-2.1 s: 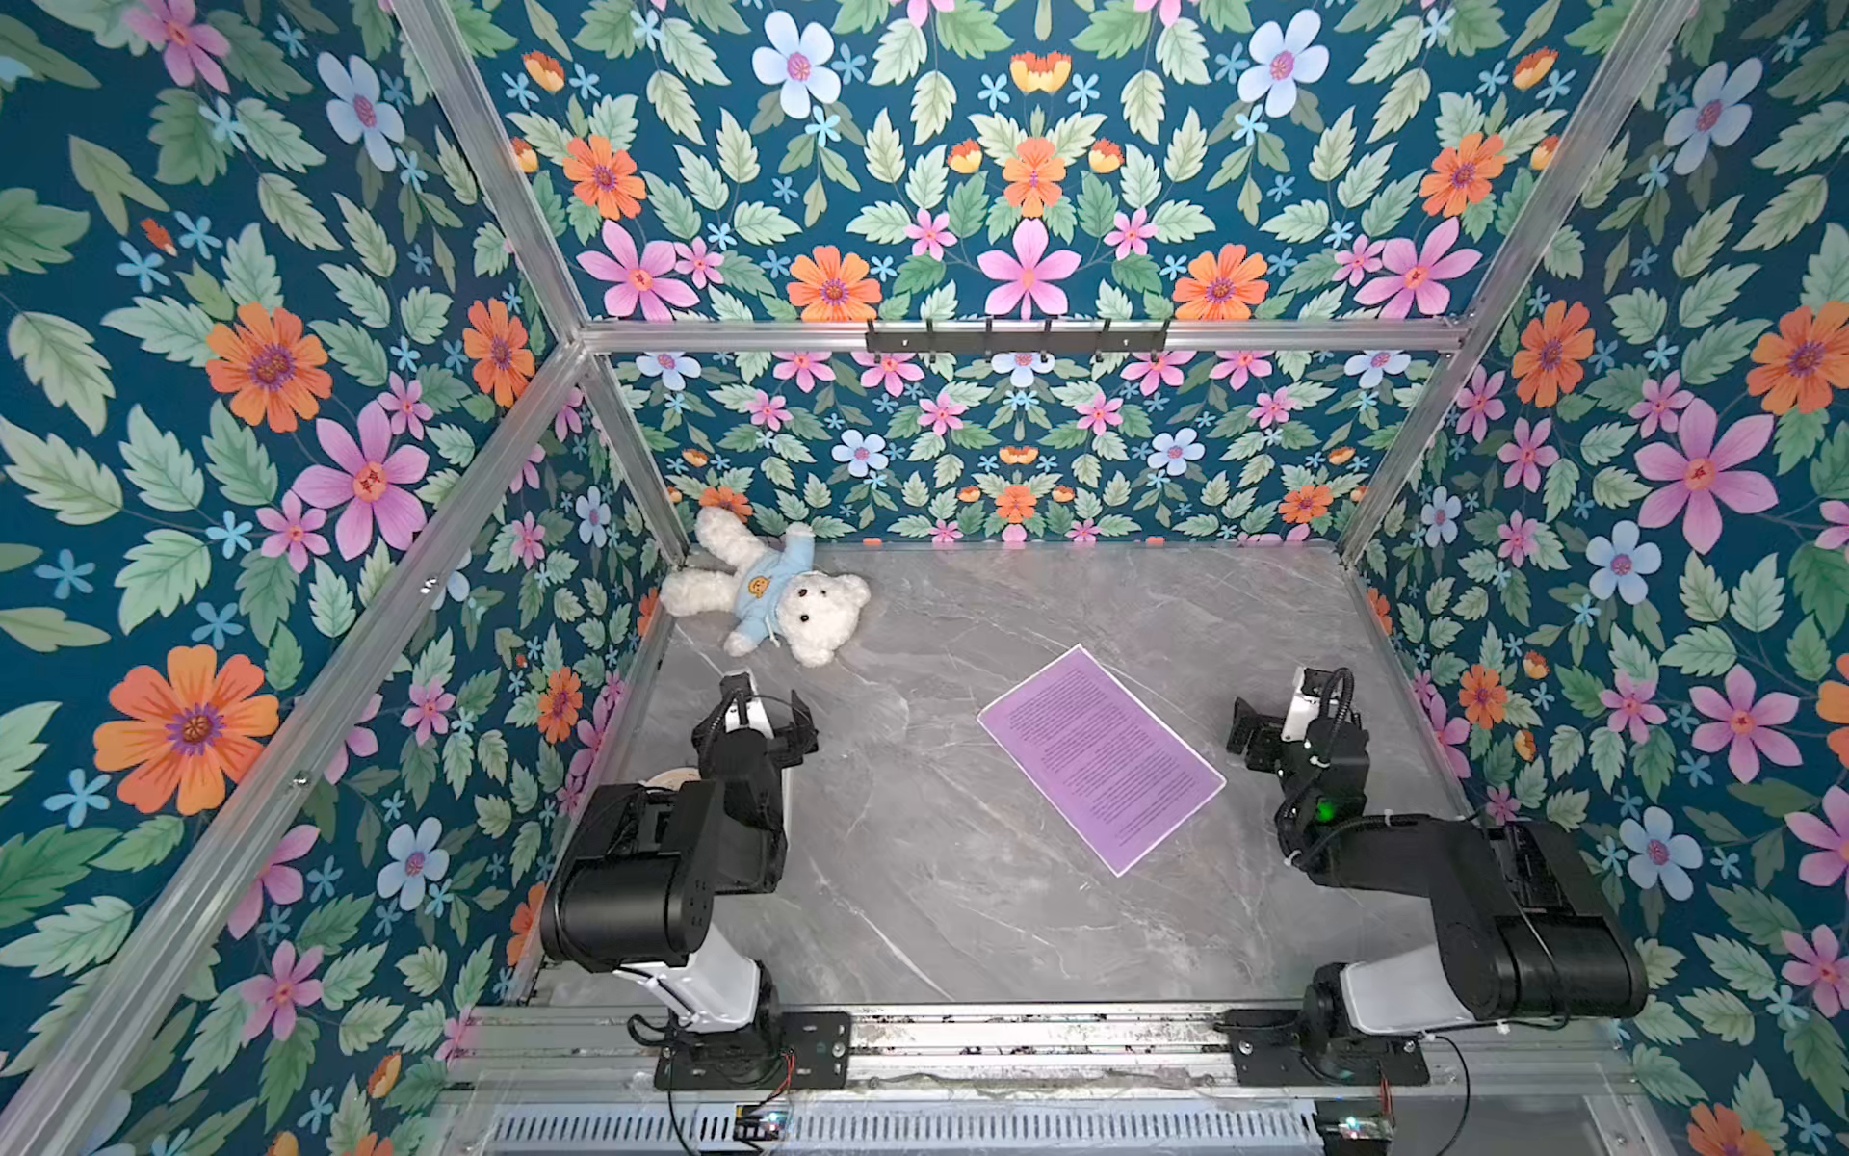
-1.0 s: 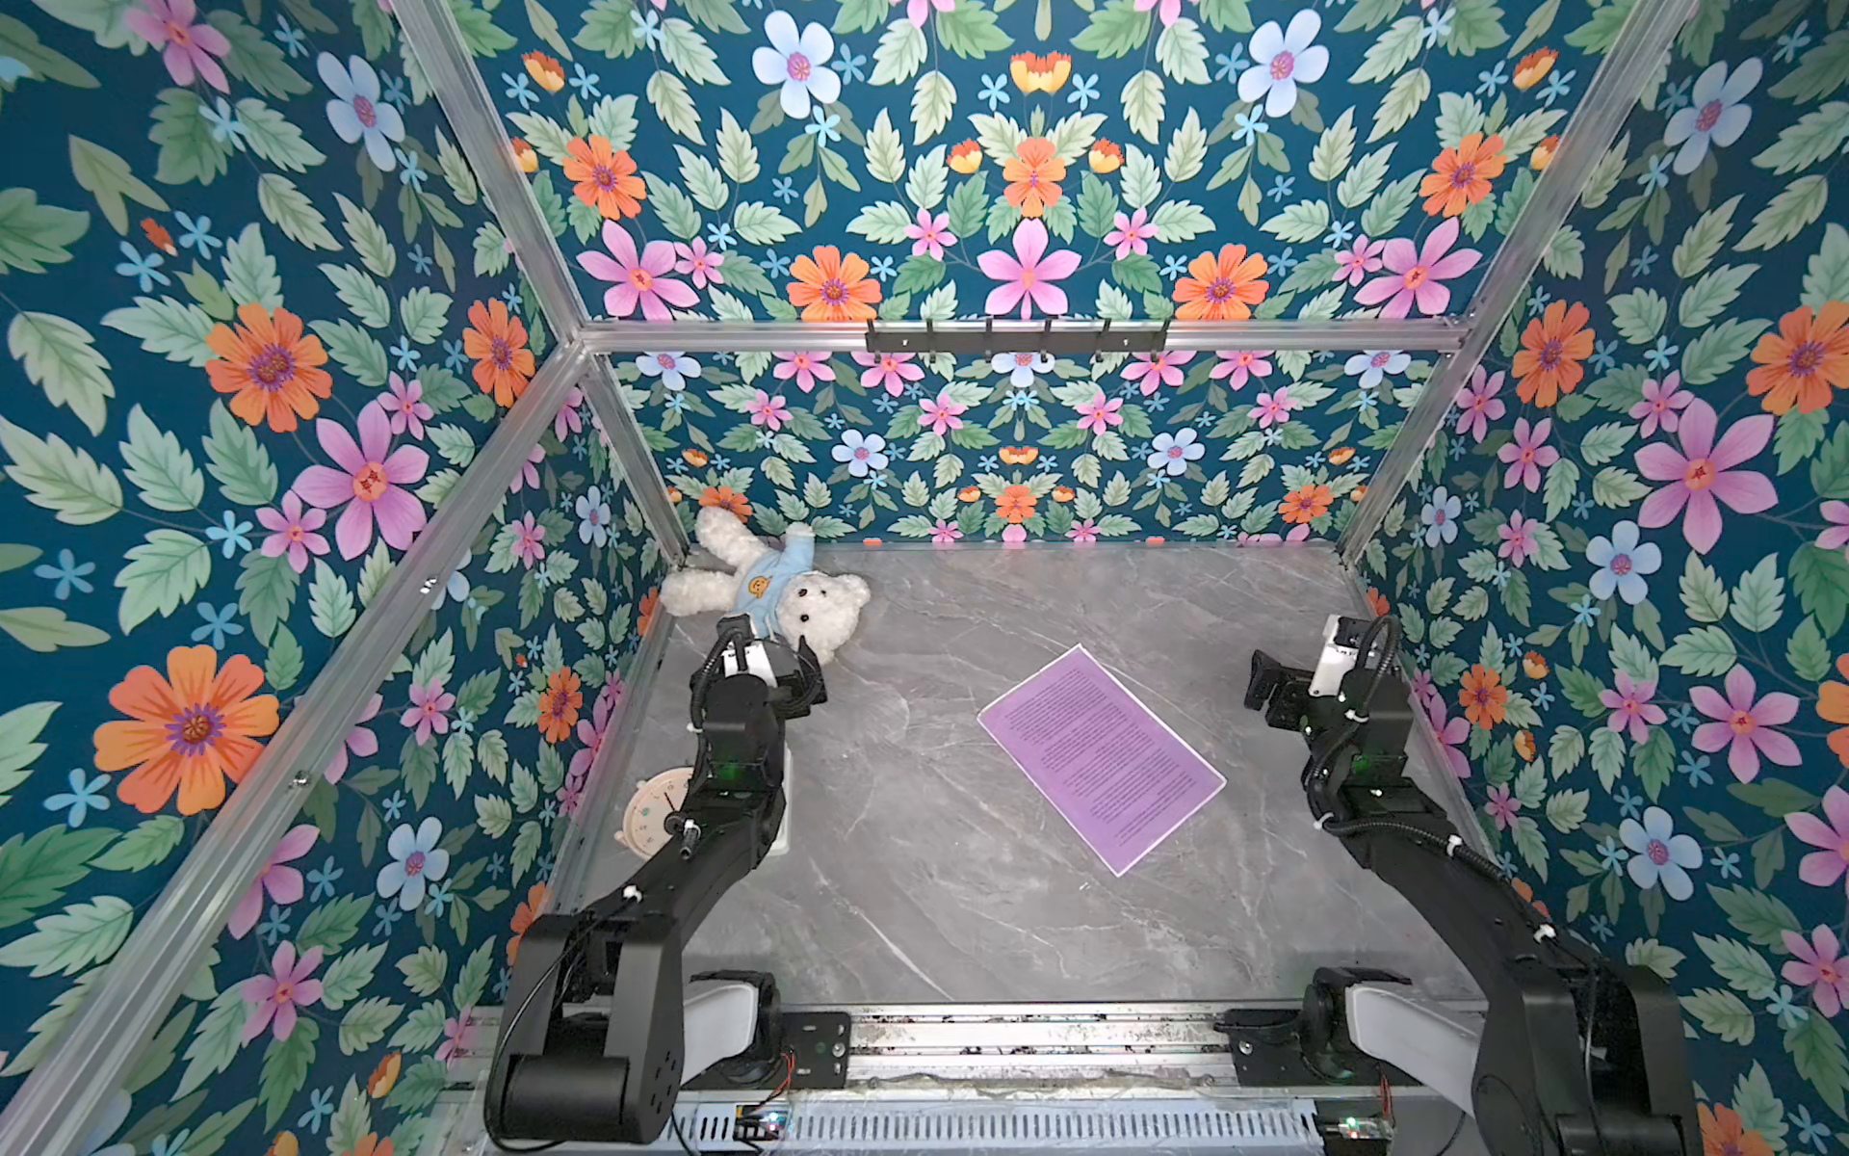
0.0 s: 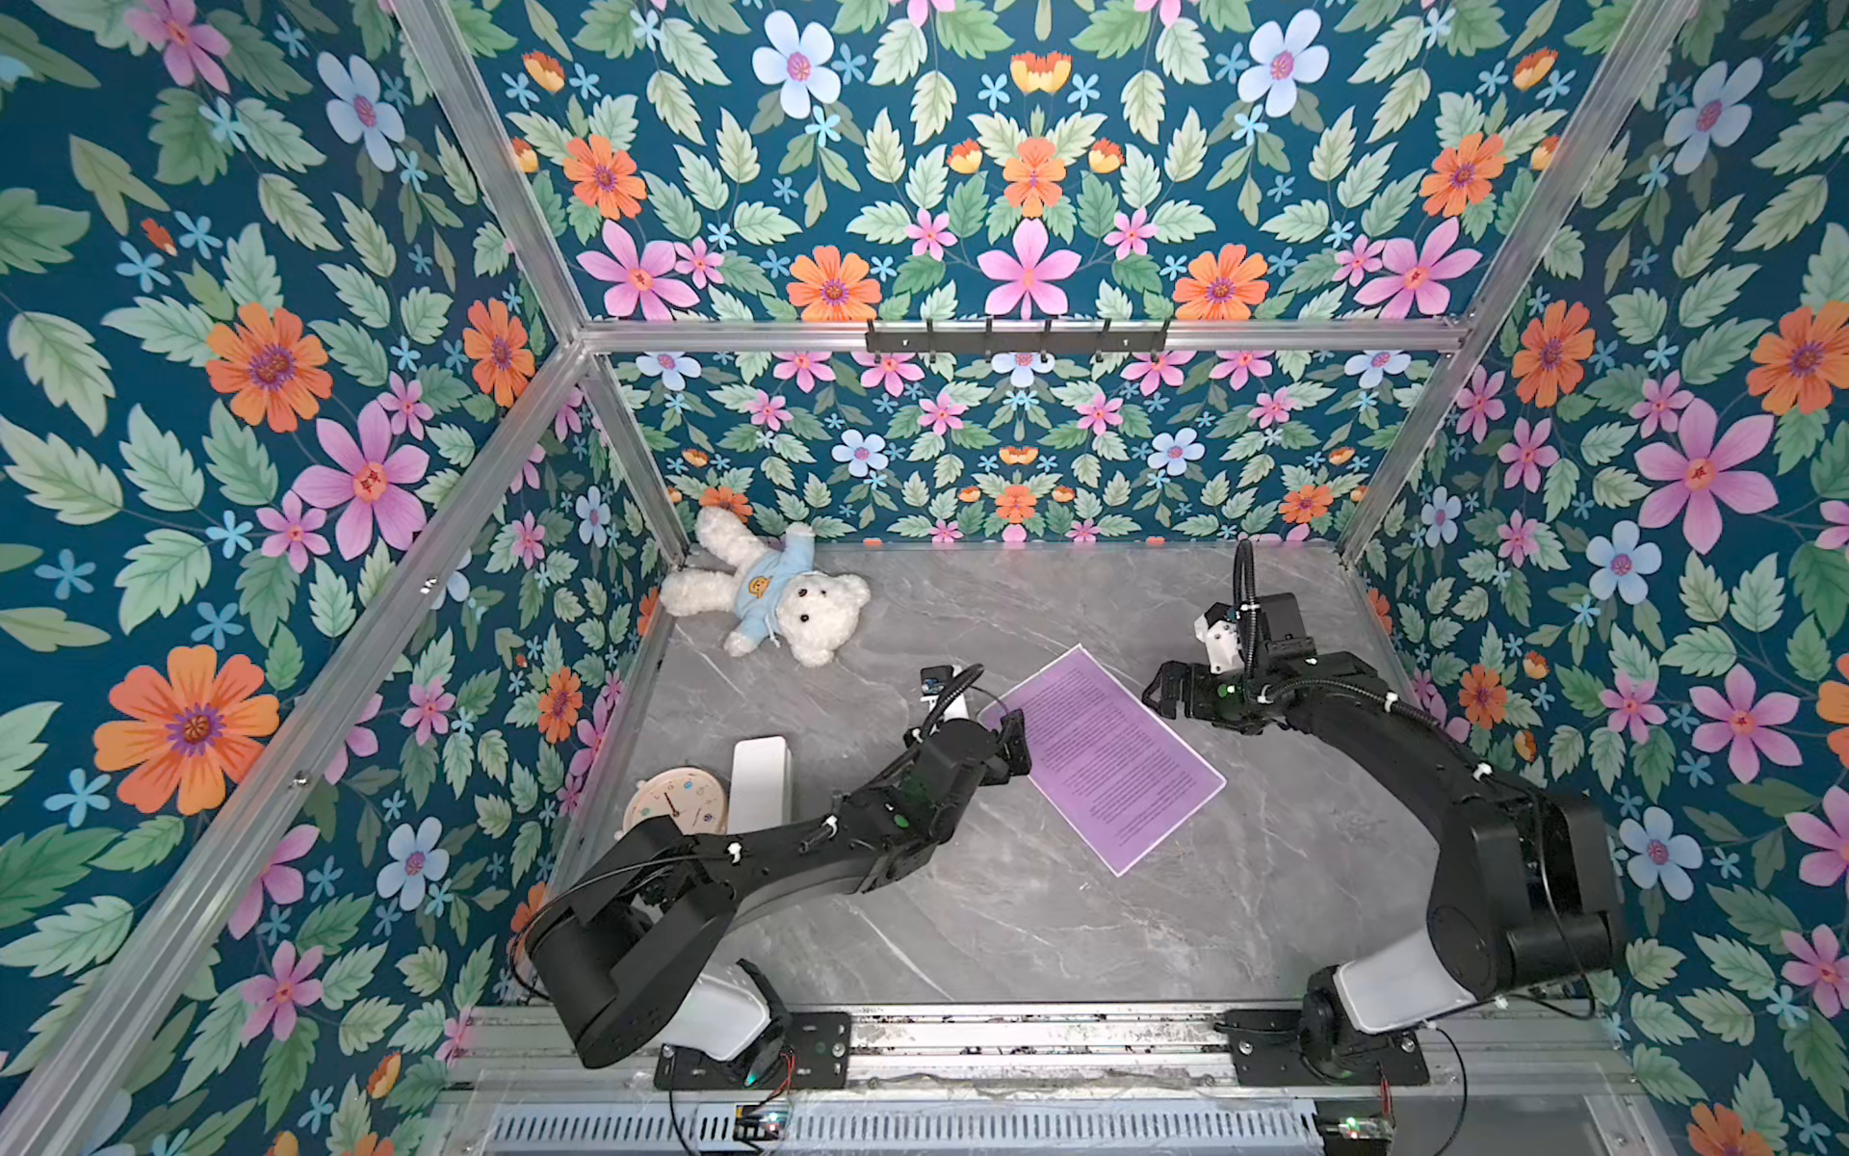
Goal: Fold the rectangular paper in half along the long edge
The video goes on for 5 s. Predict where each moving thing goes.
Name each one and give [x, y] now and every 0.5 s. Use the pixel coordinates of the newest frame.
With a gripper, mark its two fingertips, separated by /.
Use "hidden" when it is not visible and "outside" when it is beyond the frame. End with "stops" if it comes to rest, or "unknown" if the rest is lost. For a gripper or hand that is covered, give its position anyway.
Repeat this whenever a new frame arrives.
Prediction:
purple printed paper sheet: [1101, 757] [1101, 757] [1079, 760] [1072, 765] [1072, 766] [1067, 764] [1068, 765] [1069, 775] [1055, 768] [1069, 725] [1069, 711]
robot's left gripper: [952, 722]/[1020, 715] [976, 732]/[1041, 726] [966, 756]/[1029, 742] [944, 783]/[998, 757] [981, 765]/[1000, 756] [989, 764]/[995, 762] [992, 764]/[994, 763] [987, 770]/[988, 769] [996, 742]/[997, 742] [1040, 686]/[1041, 686] [1041, 675]/[1042, 675]
robot's right gripper: [1146, 697]/[1204, 709] [1139, 725]/[1186, 737] [1122, 742]/[1169, 750] [1096, 767]/[1153, 777] [1117, 743]/[1163, 754] [1111, 743]/[1136, 749] [1111, 741]/[1123, 744] [1133, 749]/[1160, 757] [1113, 751]/[1154, 766] [1101, 736]/[1134, 756] [1097, 709]/[1112, 725]

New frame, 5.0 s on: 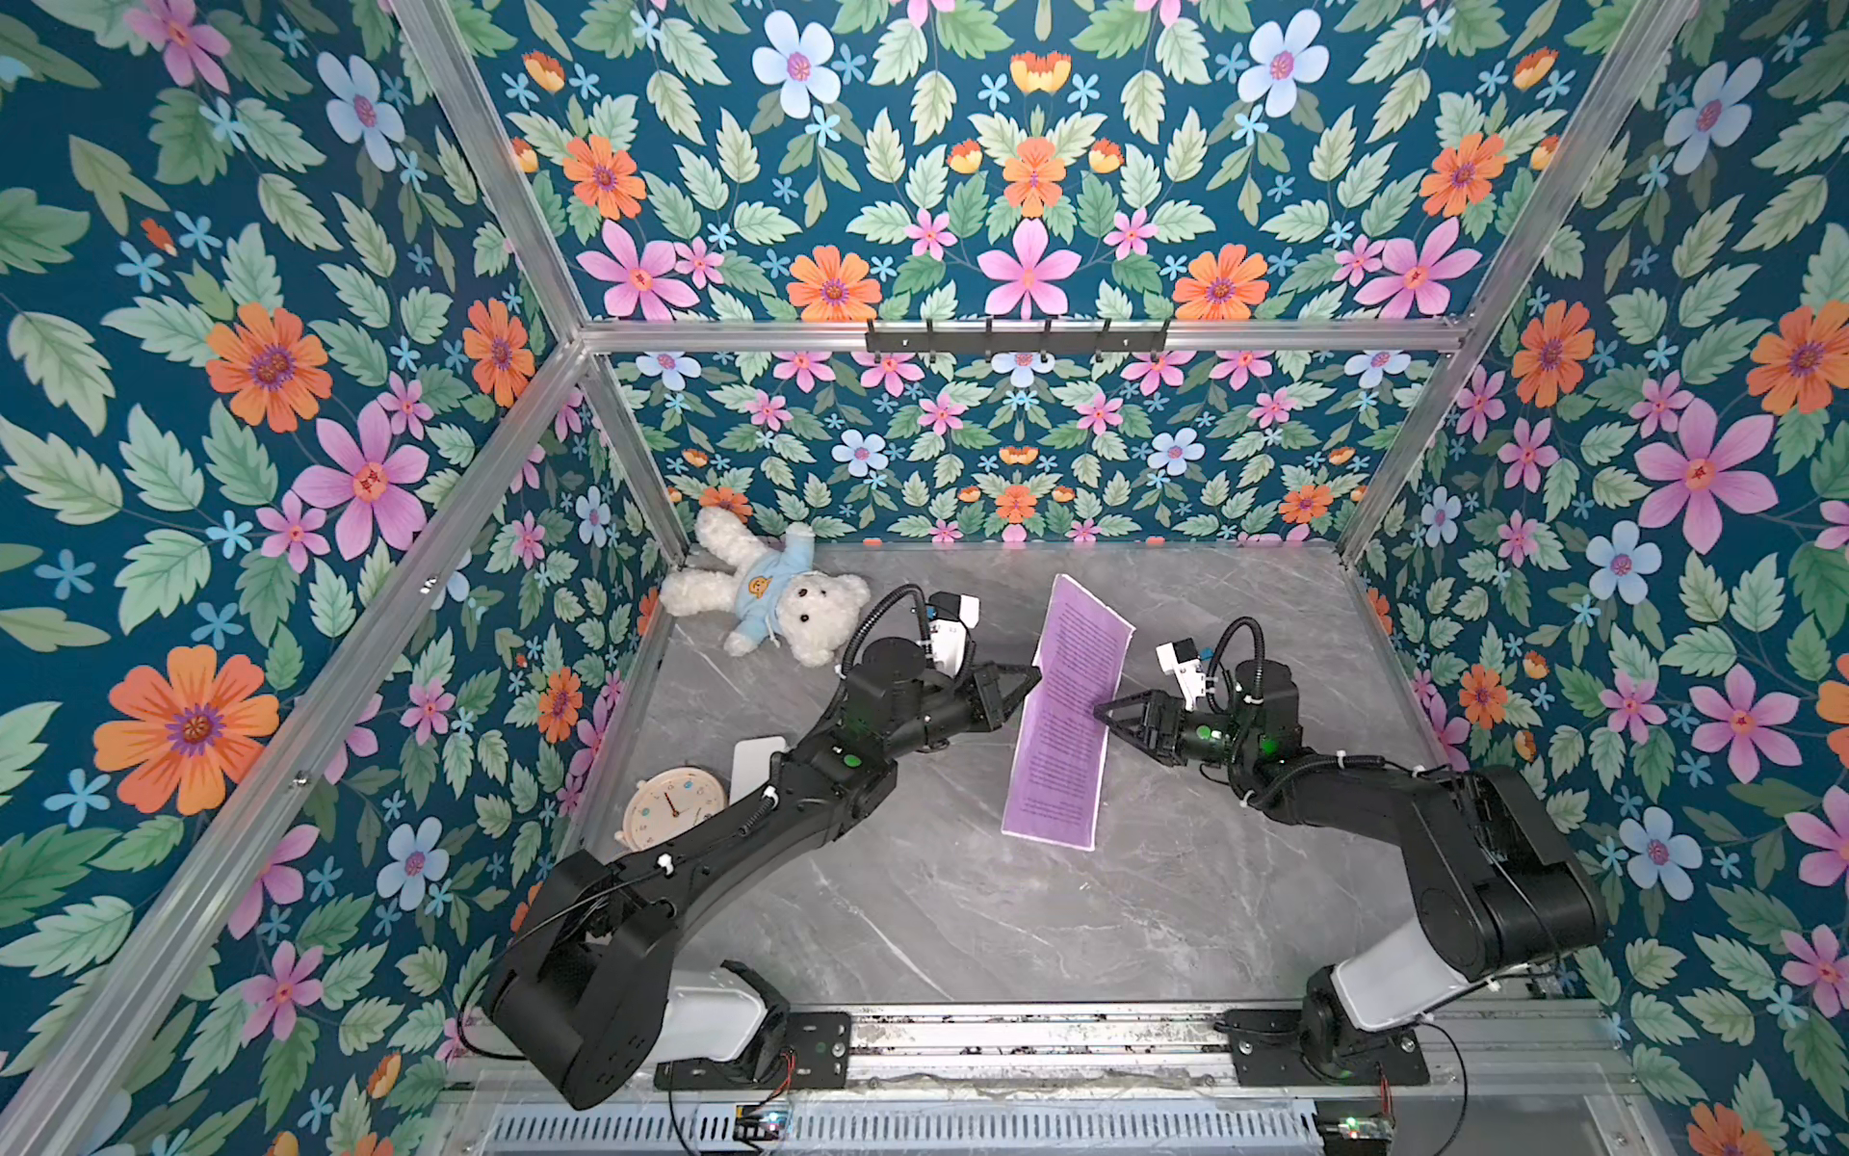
purple printed paper sheet: [1069, 711] [1075, 696] [1064, 715] [1063, 748] [1069, 786] [1072, 792] stops
robot's left gripper: [1041, 675]/[1042, 675] [1042, 659]/[1043, 659] [1019, 677]/[1020, 677] [1034, 712]/[1034, 712] [1039, 742]/[1040, 741] [1036, 756]/[1036, 756] [1033, 766]/[1034, 765] [1030, 769]/[1035, 765] [1018, 766]/[1034, 756] [1019, 774]/[1026, 770] [1023, 777]/[1025, 777]
robot's right gripper: [1097, 709]/[1112, 725] [1094, 693]/[1098, 703] [1102, 696]/[1103, 698] [1110, 708]/[1111, 709] [1096, 744]/[1097, 743] [1073, 765]/[1074, 765] [1047, 761]/[1054, 762] stops

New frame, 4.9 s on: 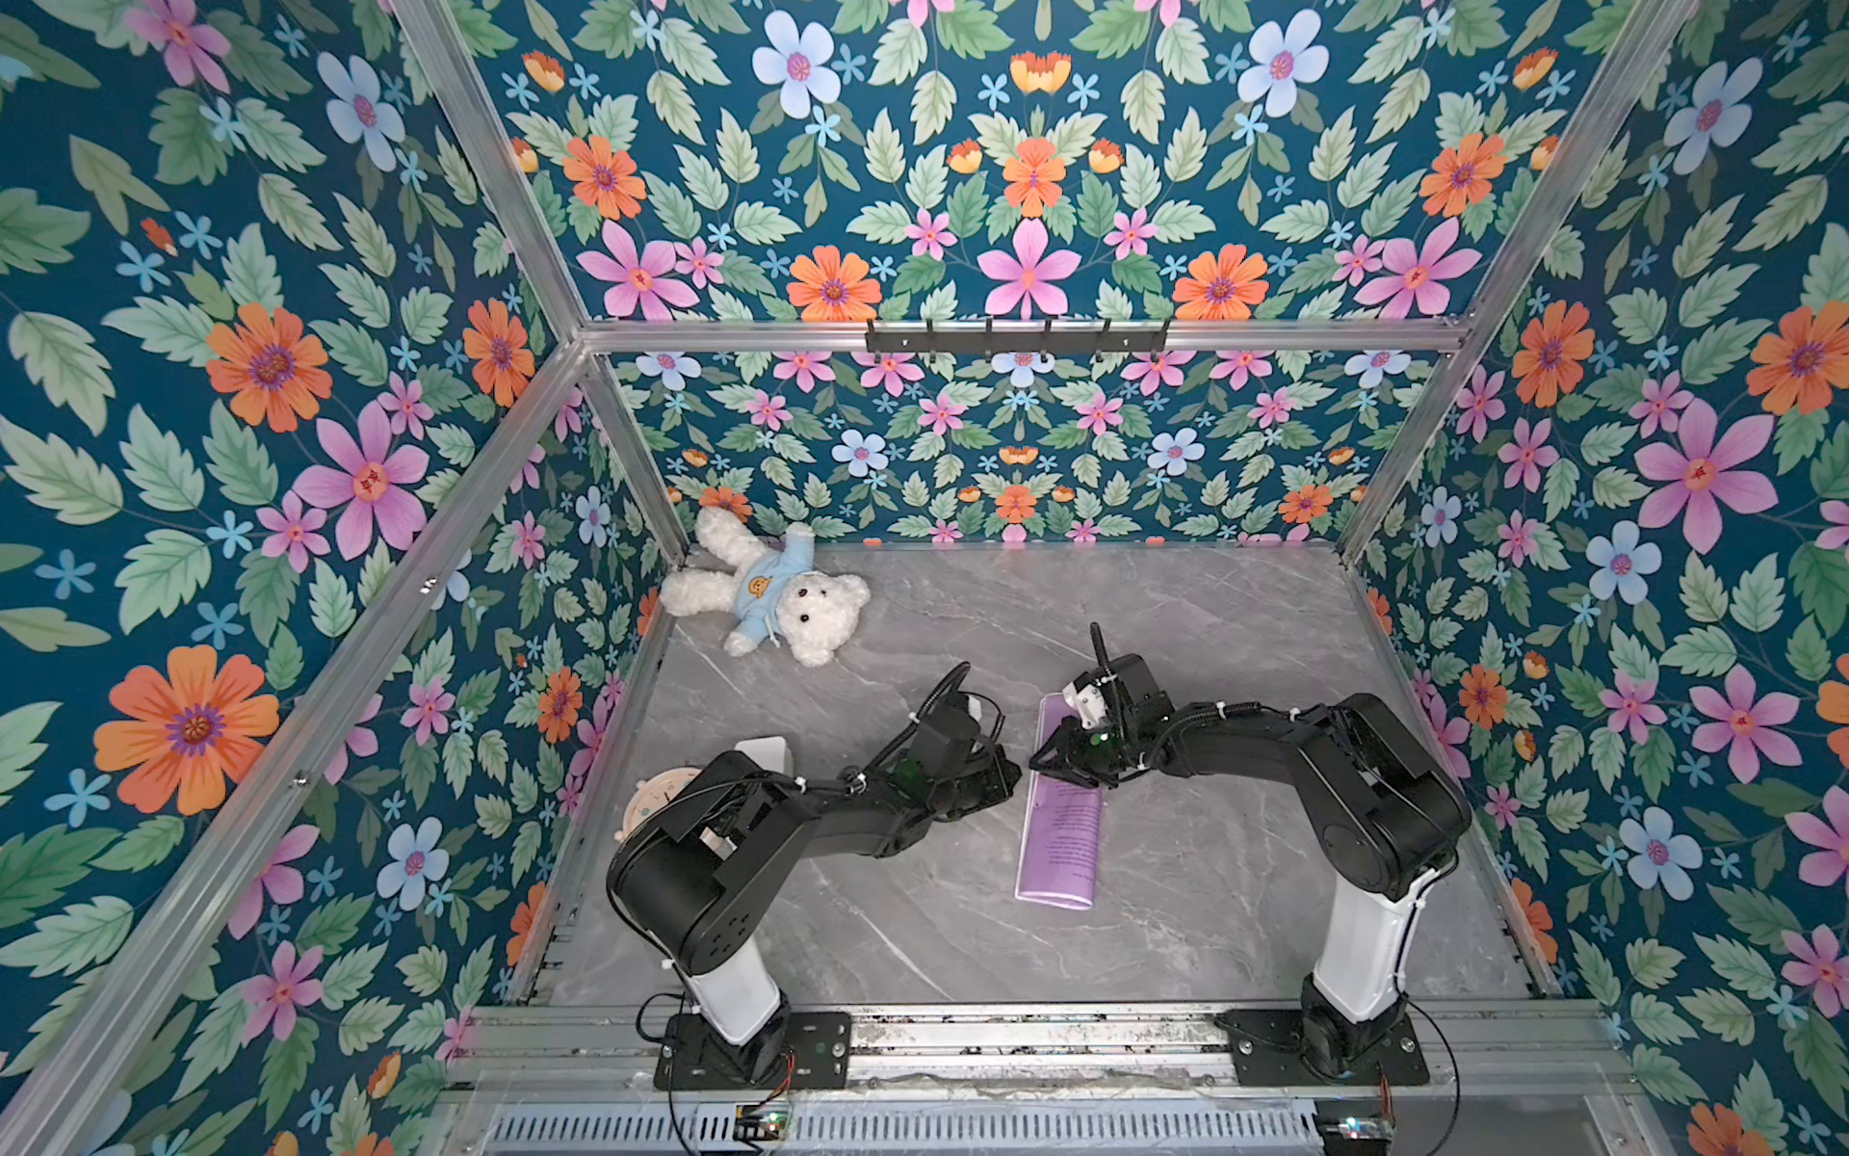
purple printed paper sheet: [1063, 801] [1063, 801] [1063, 798] [1064, 796] [1066, 797] [1061, 790] [1066, 760] [1064, 758] [1067, 763] stops
robot's left gripper: [1018, 776]/[1022, 774] [1038, 805]/[1038, 805] [1038, 805]/[1039, 805] [1038, 805]/[1039, 805] [1038, 805]/[1038, 804] [1017, 788]/[1037, 784] [1005, 770]/[1051, 769] [1052, 752]/[1066, 754] [1060, 756]/[1066, 757] stops
robot's right gripper: [1033, 763]/[1044, 769] [1032, 762]/[1043, 768] [1037, 735]/[1055, 745] [1092, 767]/[1109, 781] [1085, 779]/[1090, 784] [1084, 776]/[1085, 777] [1085, 746]/[1086, 746] [1088, 741]/[1088, 741] [1092, 748]/[1093, 747] [1098, 745]/[1107, 740] [1109, 740]/[1115, 739]

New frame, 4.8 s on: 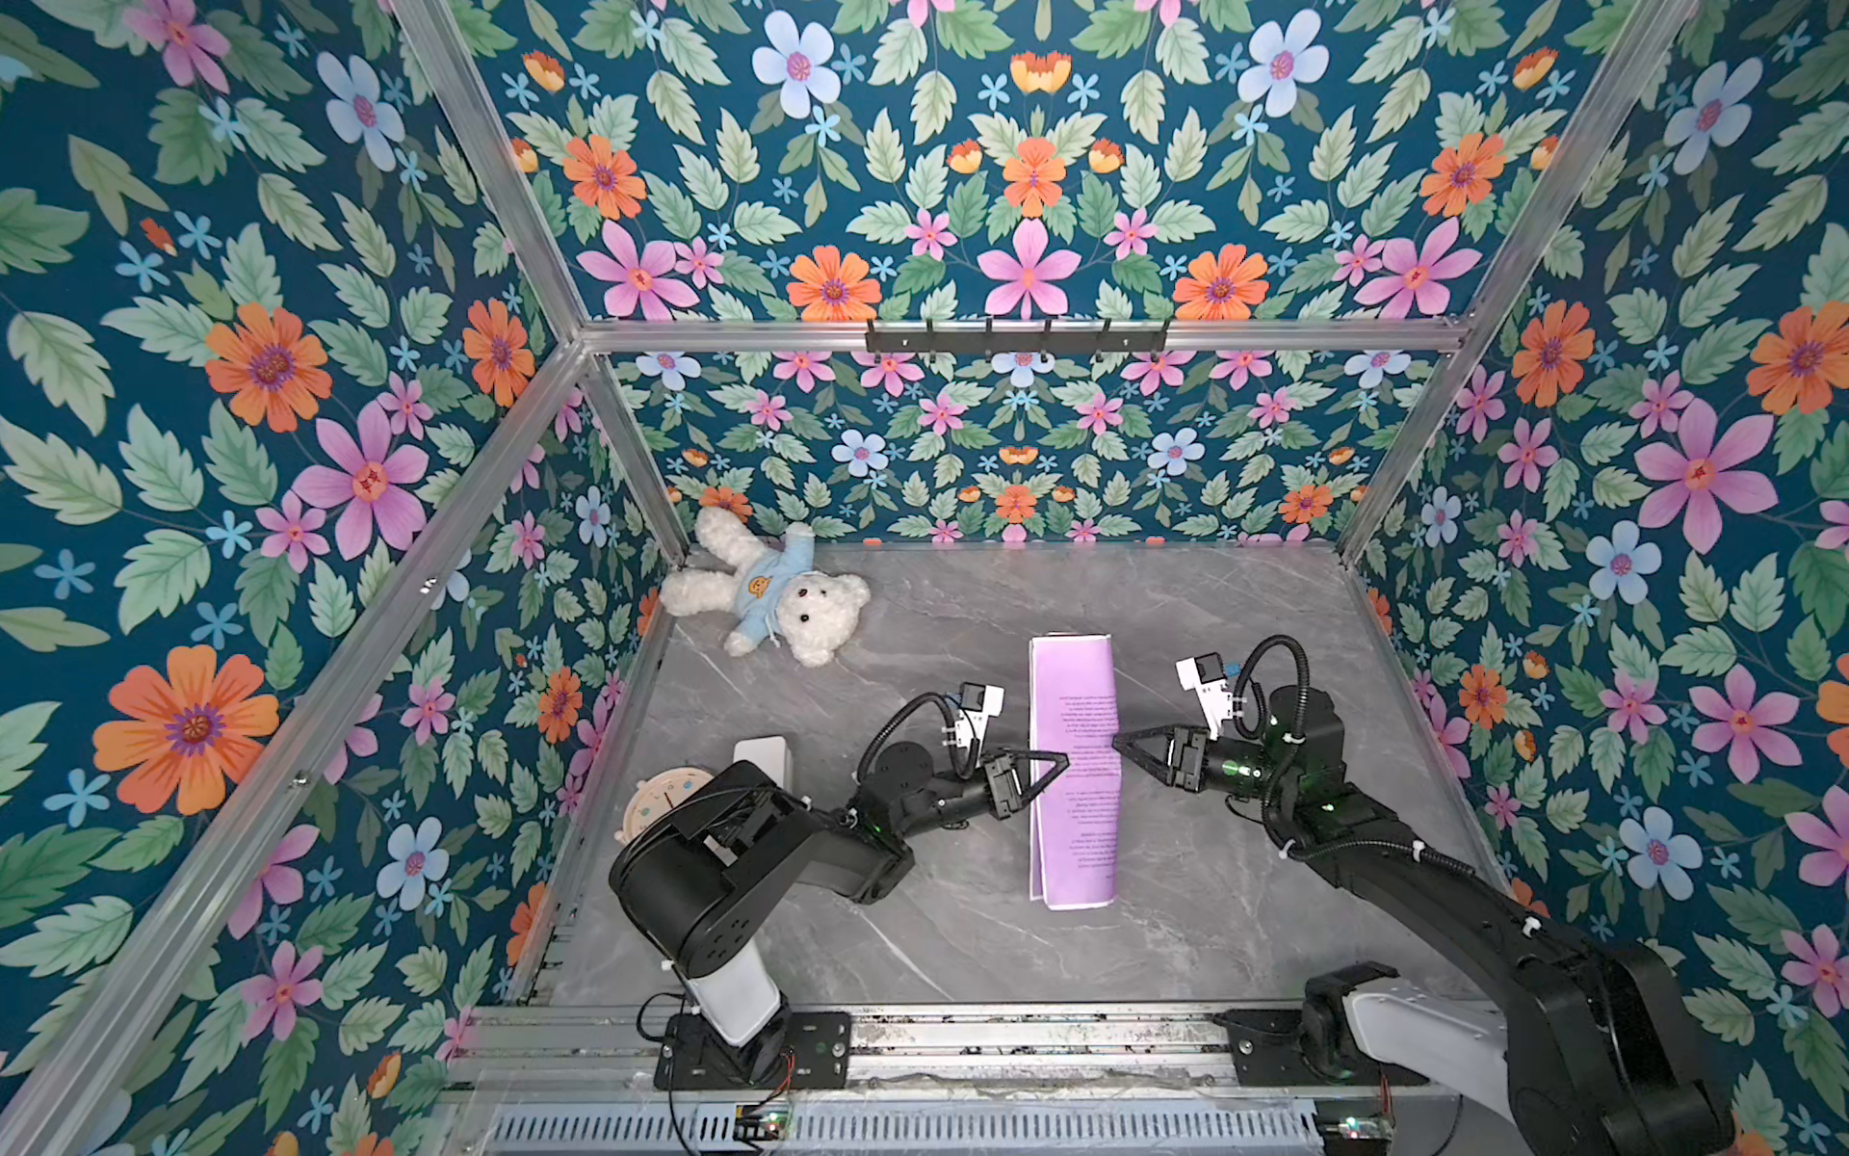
robot's right gripper: [1113, 740]/[1122, 739] [1108, 739]/[1109, 738] [1109, 733]/[1110, 733] [1099, 738]/[1101, 738] [1092, 746]/[1096, 745] [1089, 749]/[1093, 747] [1086, 751]/[1090, 749] [1079, 755]/[1082, 754] [1082, 754]/[1086, 752] [1097, 750]/[1097, 750] [1123, 735]/[1123, 735]

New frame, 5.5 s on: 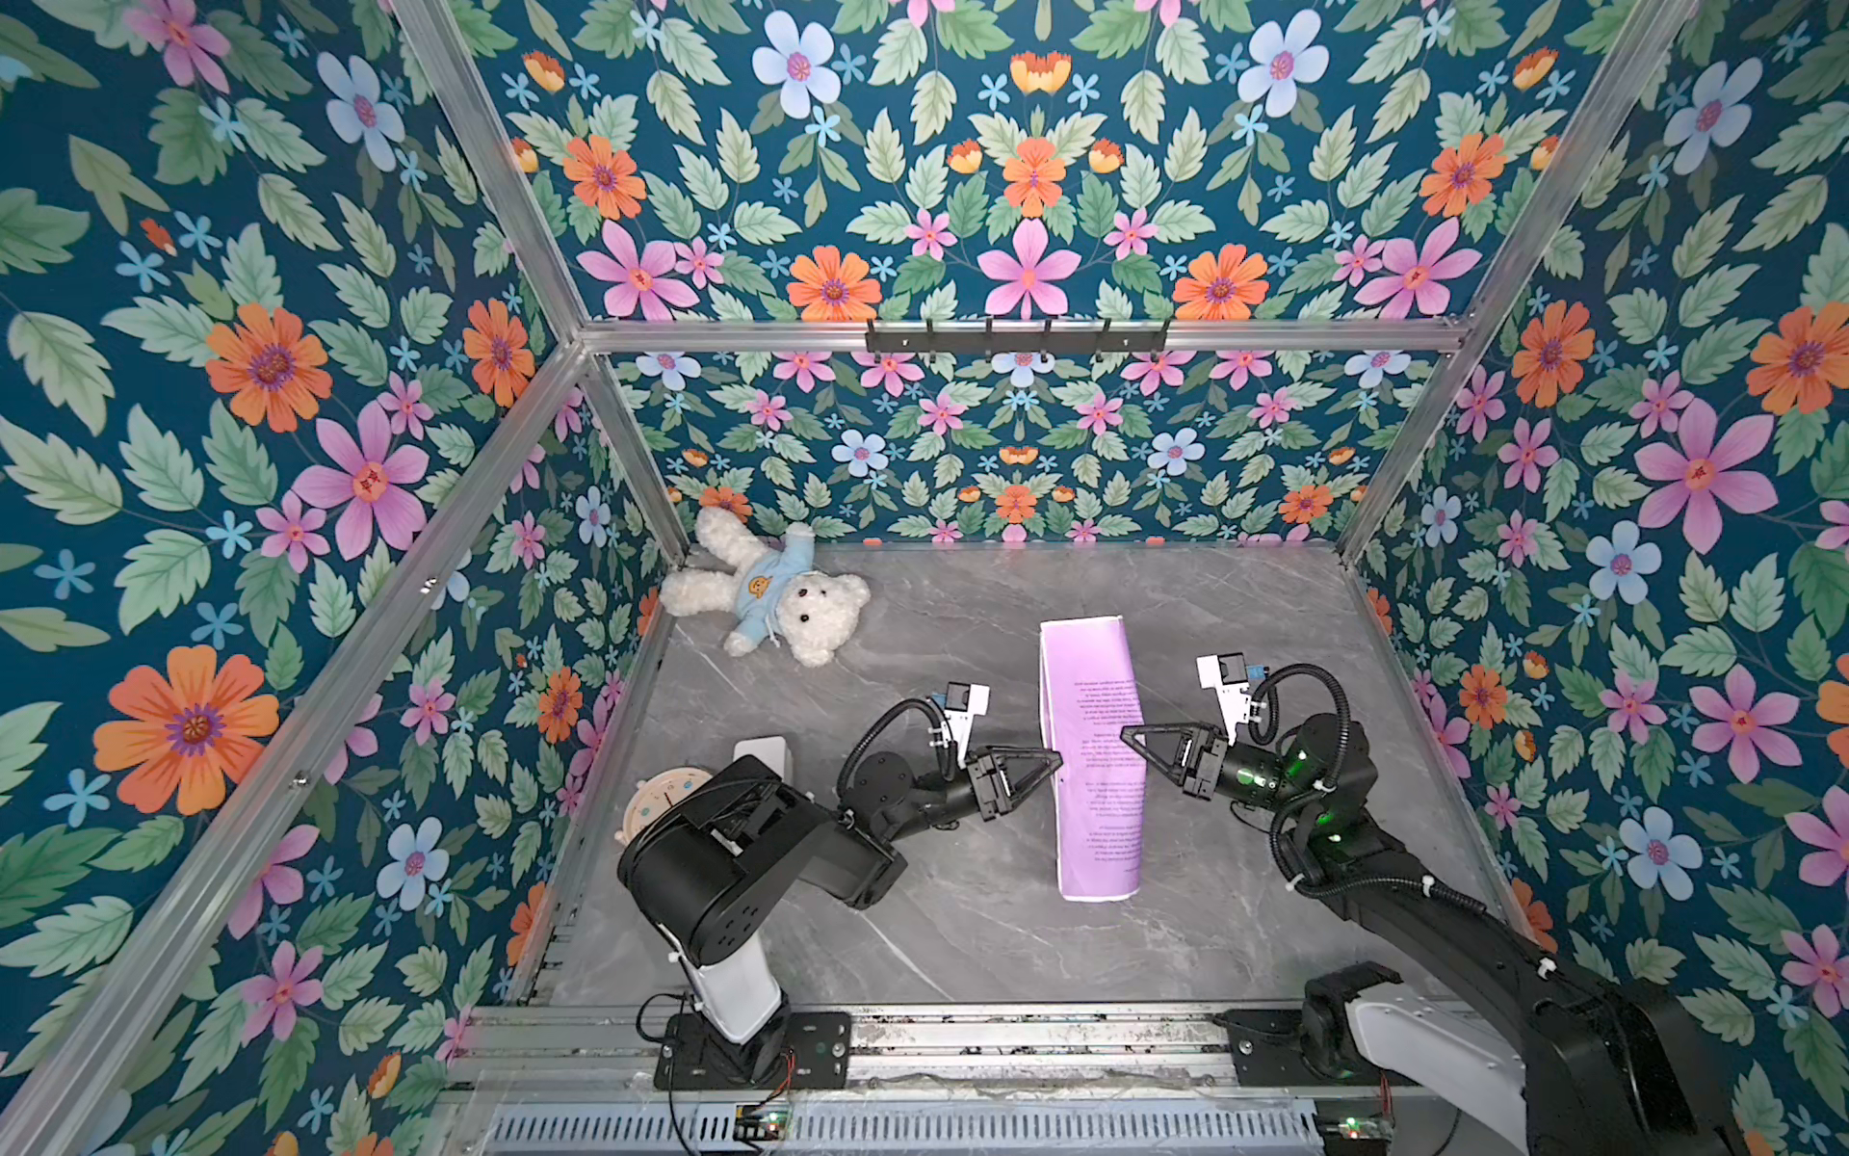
robot's right gripper: [1122, 731]/[1122, 731] [1119, 731]/[1119, 731] [1115, 733]/[1115, 732] [1104, 738]/[1104, 738] [1092, 741]/[1093, 740] [1087, 737]/[1087, 737] [1088, 739]/[1088, 739] [1087, 740]/[1087, 740] [1090, 740]/[1091, 740] [1090, 743]/[1090, 742] [1089, 758]/[1090, 758]

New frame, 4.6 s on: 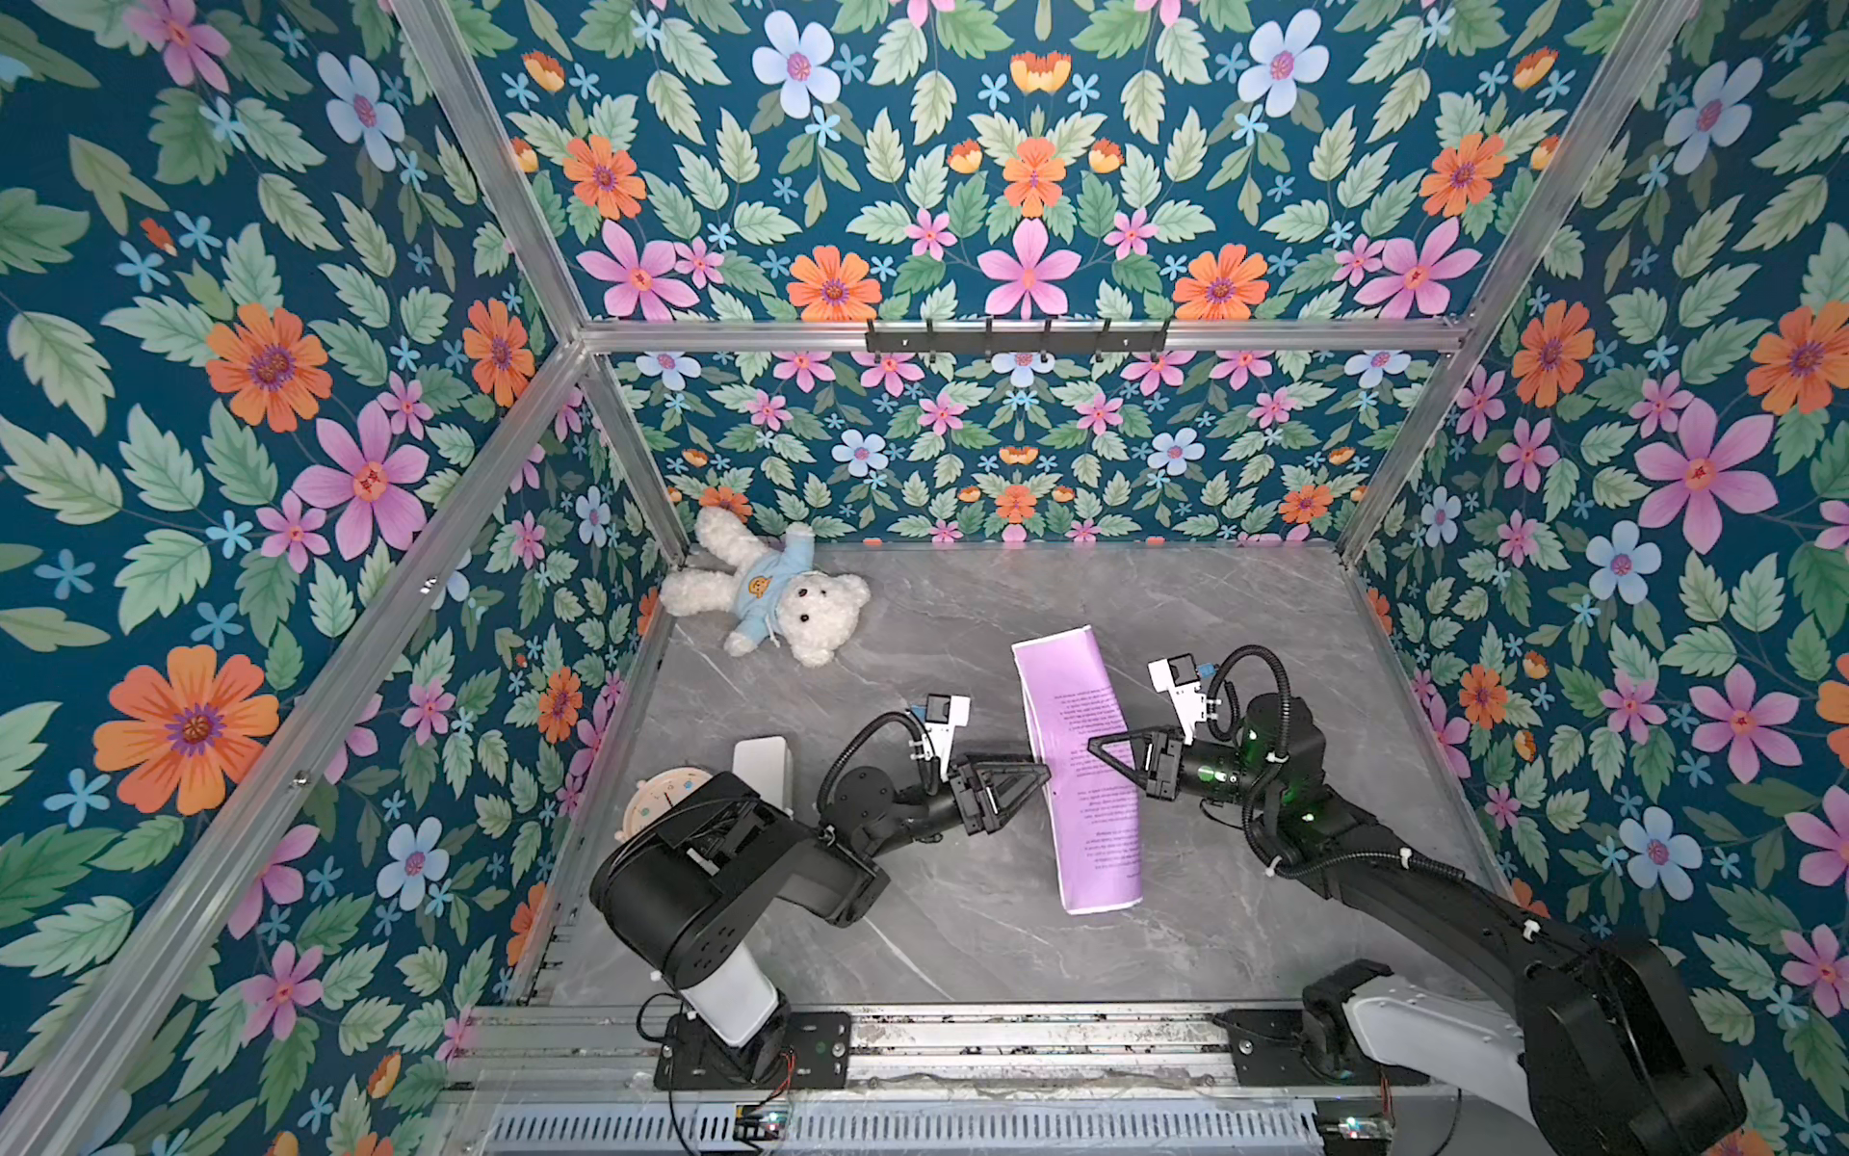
purple printed paper sheet: [1081, 769] [1090, 787] [1099, 806] [1110, 786] [1129, 761] [1133, 754] [1126, 754] [1122, 754] [1112, 749] stops
robot's left gripper: [1033, 761]/[1048, 772] [1026, 754]/[1048, 754] [1030, 756]/[1050, 750] [1012, 783]/[1038, 774] [1049, 772]/[1069, 767] [1073, 746]/[1082, 750] stops
robot's right gripper: [1089, 743]/[1089, 743] [1093, 761]/[1093, 761] [1107, 784]/[1109, 786] [1115, 784]/[1116, 784] [1154, 721]/[1154, 721] [1143, 730]/[1143, 730] [1138, 732]/[1138, 731] [1133, 729]/[1136, 730] [1142, 728]/[1167, 734] [1131, 747]/[1160, 749] [1145, 749]/[1151, 750]

